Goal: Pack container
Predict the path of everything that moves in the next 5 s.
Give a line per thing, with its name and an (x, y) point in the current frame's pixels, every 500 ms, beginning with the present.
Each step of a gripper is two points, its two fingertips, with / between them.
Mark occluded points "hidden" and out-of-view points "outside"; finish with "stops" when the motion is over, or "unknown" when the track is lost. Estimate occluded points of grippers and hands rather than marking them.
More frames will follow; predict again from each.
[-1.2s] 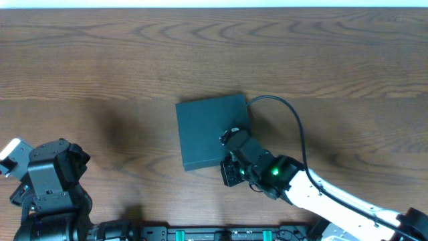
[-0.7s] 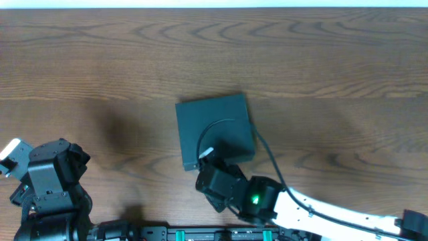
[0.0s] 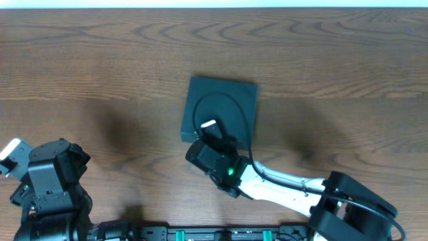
dark green box: (219, 112) (224, 104) (223, 100) (223, 94) (223, 90) stops
robot's right gripper: (212, 145)/(212, 145) (230, 134)/(230, 134) (225, 128)/(225, 128) (223, 119)/(223, 119) (219, 116)/(219, 116) (223, 104)/(223, 104) (284, 92)/(287, 92) (302, 95)/(339, 94) (297, 119)/(334, 113) (311, 120)/(352, 118) (308, 127)/(348, 125)

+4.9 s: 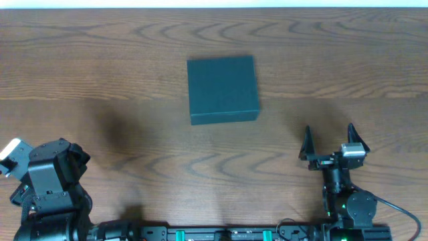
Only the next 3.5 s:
robot's left gripper: (26, 181)/(57, 146) (26, 181)/(57, 146) (26, 181)/(57, 146) (20, 206)/(55, 170) (29, 175)/(52, 148) (63, 135)/(94, 121) (84, 141)/(117, 129) (88, 140)/(122, 131)
robot's right gripper: (308, 127)/(348, 125) (304, 132)/(341, 131) stops

